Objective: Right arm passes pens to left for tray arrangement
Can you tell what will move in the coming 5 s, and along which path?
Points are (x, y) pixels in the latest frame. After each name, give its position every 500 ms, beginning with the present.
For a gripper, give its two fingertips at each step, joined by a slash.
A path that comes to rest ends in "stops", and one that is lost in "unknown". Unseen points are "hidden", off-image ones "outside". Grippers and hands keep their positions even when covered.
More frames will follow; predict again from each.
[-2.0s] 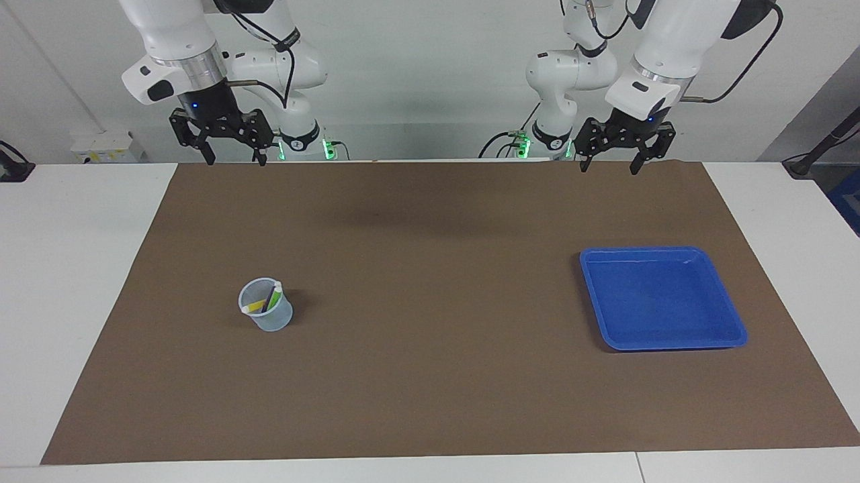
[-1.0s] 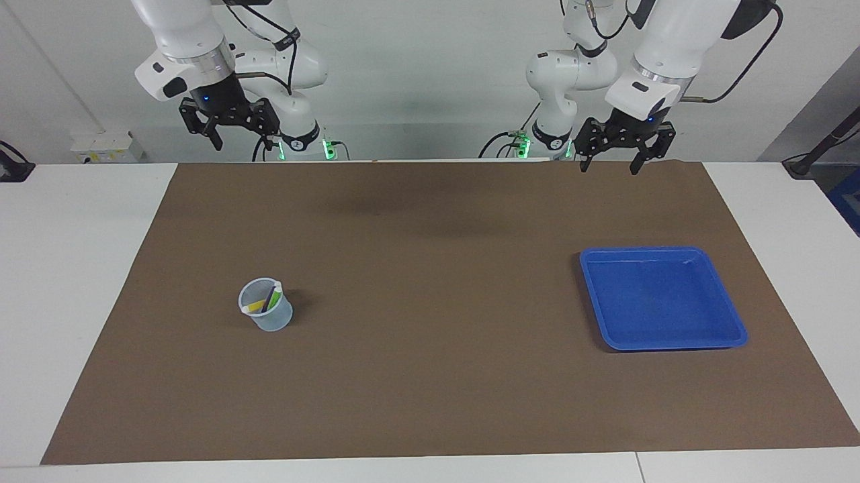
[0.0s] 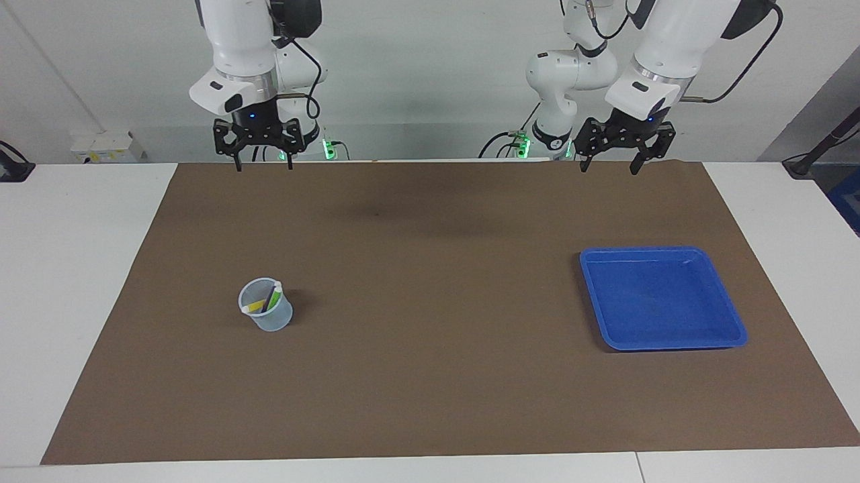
robot's right gripper: (245, 170)/(292, 169) (258, 206)/(305, 206) (259, 238)/(304, 241) (266, 264)/(297, 263) (271, 273)/(292, 270) (261, 281)/(279, 278) (269, 282)/(287, 278) (271, 285)/(284, 282) stops

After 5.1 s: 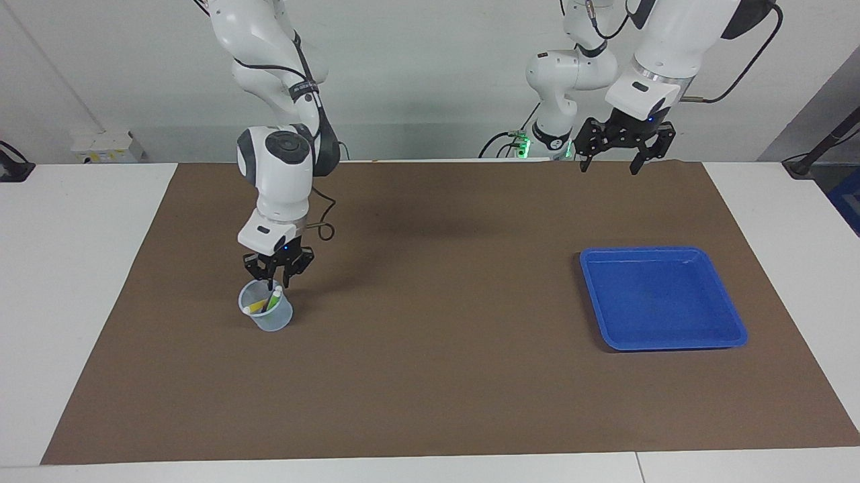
robot's right gripper: (270, 289)/(285, 286) (261, 292)/(284, 288) (263, 294)/(282, 291) (266, 295)/(286, 292) (268, 296)/(283, 294) (266, 295)/(281, 293) (266, 296)/(281, 293) (268, 296)/(280, 294) (268, 296)/(277, 294) (266, 294)/(275, 293) (256, 286)/(265, 284)

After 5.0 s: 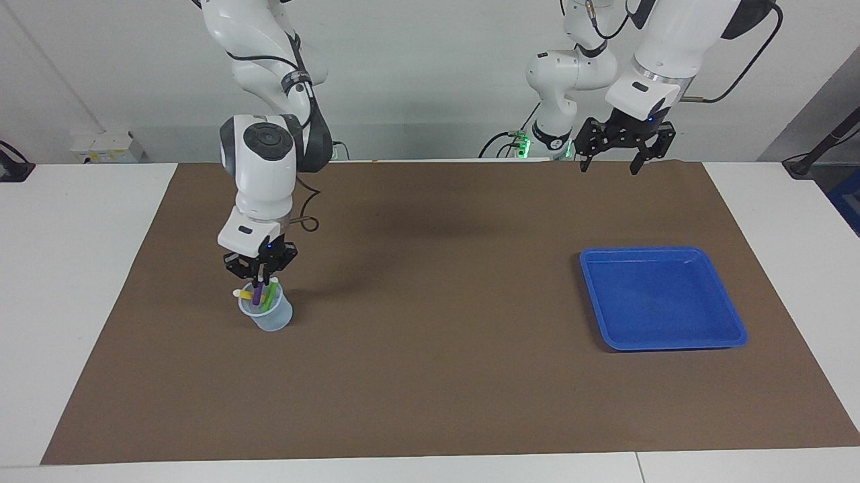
purple pen: (257, 295) (252, 282) (262, 265) (283, 254) (322, 243) (374, 230) (418, 221) (460, 216) (486, 219) (496, 224) (499, 223)
robot's left gripper: (585, 169)/(632, 171) (585, 169)/(632, 171) (585, 169)/(632, 171) (585, 169)/(632, 171) (624, 173)/(668, 171) (696, 174)/(736, 166) (705, 181)/(738, 169) (631, 200)/(639, 184) (619, 215)/(600, 191) (581, 231)/(554, 203) (521, 238)/(501, 212)
robot's right gripper: (256, 286)/(264, 284) (247, 270)/(256, 268) (252, 252)/(262, 250) (278, 238)/(287, 236) (314, 228)/(322, 227) (360, 214)/(367, 215) (408, 199)/(414, 201) (446, 195)/(450, 199) (469, 202)/(471, 207) (476, 207)/(478, 212) (478, 206)/(480, 211)

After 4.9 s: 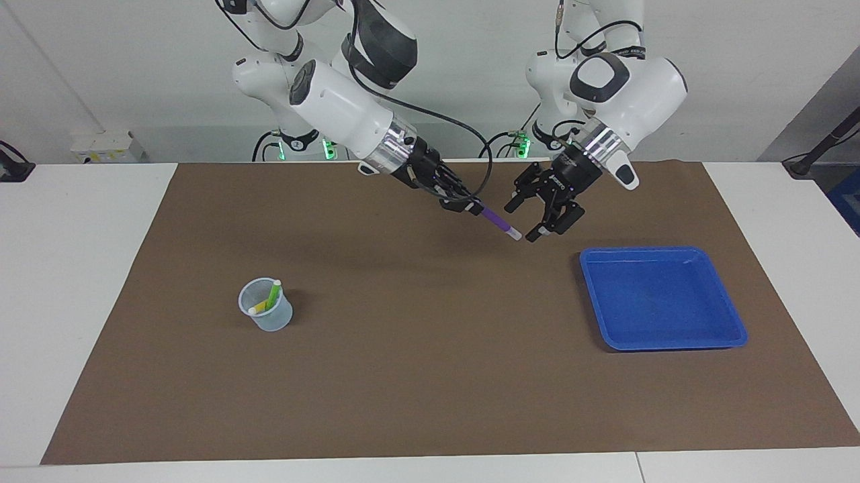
purple pen: (499, 223) (499, 223) (499, 223) (496, 222) (495, 220) (502, 221) (526, 226) (546, 229) (584, 231) (635, 242) (651, 260)
robot's left gripper: (529, 239)/(508, 213) (512, 234)/(494, 207) (511, 235)/(494, 211) (499, 236)/(484, 215) (491, 233)/(487, 227) (498, 235)/(494, 230) (518, 239)/(515, 234) (542, 242)/(542, 238) (576, 242)/(579, 239) (627, 243)/(633, 242) (642, 265)/(649, 265)
robot's right gripper: (478, 206)/(480, 211) (478, 206)/(480, 212) (477, 206)/(480, 212) (477, 207)/(480, 212) (478, 206)/(480, 212) (473, 201)/(480, 217) (458, 192)/(474, 217) (433, 206)/(459, 222) (332, 235)/(370, 243) (245, 257)/(288, 255) (267, 269)/(297, 265)

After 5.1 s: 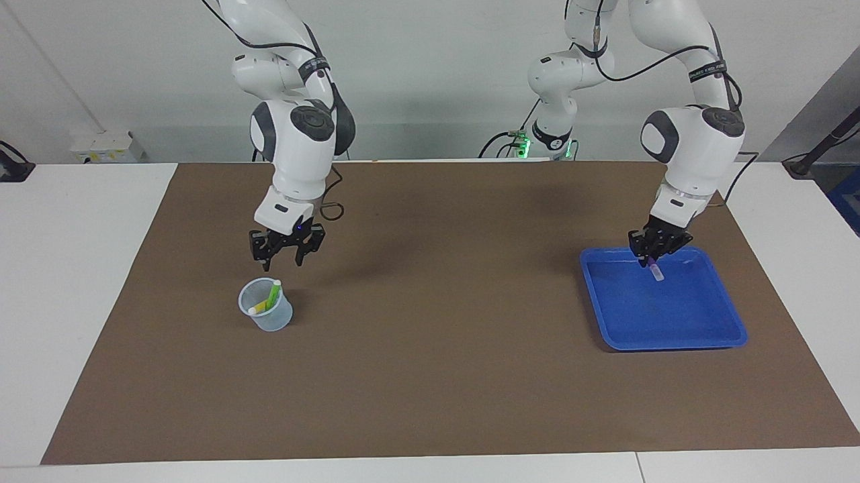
purple pen: (652, 263) (652, 289) (685, 300) (688, 295) (687, 296) (690, 295) stops
robot's left gripper: (643, 270)/(650, 269) (647, 295)/(654, 295) (678, 303)/(685, 303) (680, 296)/(687, 295) (676, 295)/(685, 295) (665, 292)/(699, 291) (665, 294)/(701, 292) (681, 294)/(719, 292) (696, 286)/(738, 284) (695, 278)/(734, 274) (684, 272)/(713, 262)
robot's right gripper: (267, 272)/(296, 267) (270, 283)/(294, 277) (271, 285)/(290, 279) (264, 287)/(281, 282) (264, 287)/(278, 283) (265, 288)/(280, 284) (267, 289)/(281, 284) (267, 290)/(279, 286) (270, 289)/(276, 287) (269, 289)/(275, 287) (255, 276)/(263, 274)

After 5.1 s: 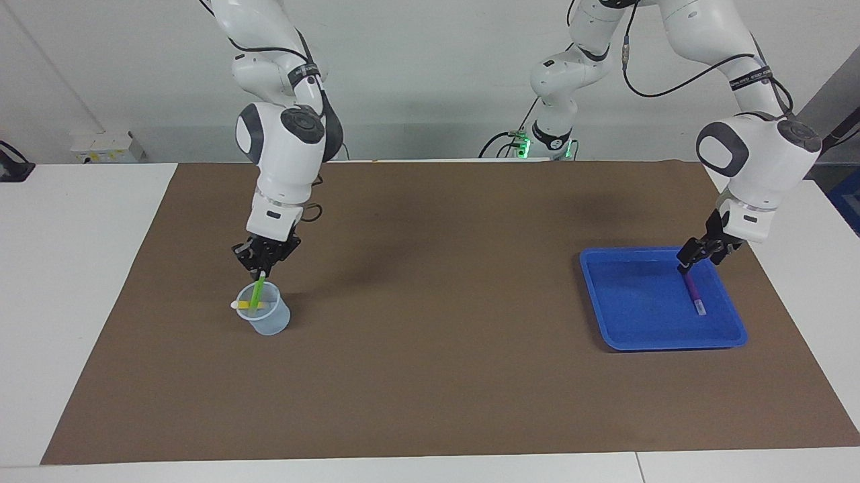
green pen: (257, 294) (265, 263) (293, 236) (336, 217) (407, 207) (476, 206) (508, 213) (526, 221) (532, 220) stops
yellow pen: (250, 305) (265, 307) stops
robot's left gripper: (683, 270)/(711, 259) (682, 260)/(703, 243) (671, 264)/(687, 244) (663, 263)/(672, 242) (634, 262)/(626, 235) (621, 263)/(606, 232) (611, 261)/(593, 228) (599, 259)/(582, 226) (579, 256)/(563, 223) (554, 243)/(541, 210) (541, 239)/(531, 208)
robot's right gripper: (254, 271)/(262, 269) (266, 238)/(274, 236) (281, 210)/(290, 208) (330, 201)/(338, 198) (400, 188)/(406, 186) (475, 189)/(481, 188) (488, 198)/(493, 197) (508, 205)/(513, 204) (512, 202)/(518, 201) stops

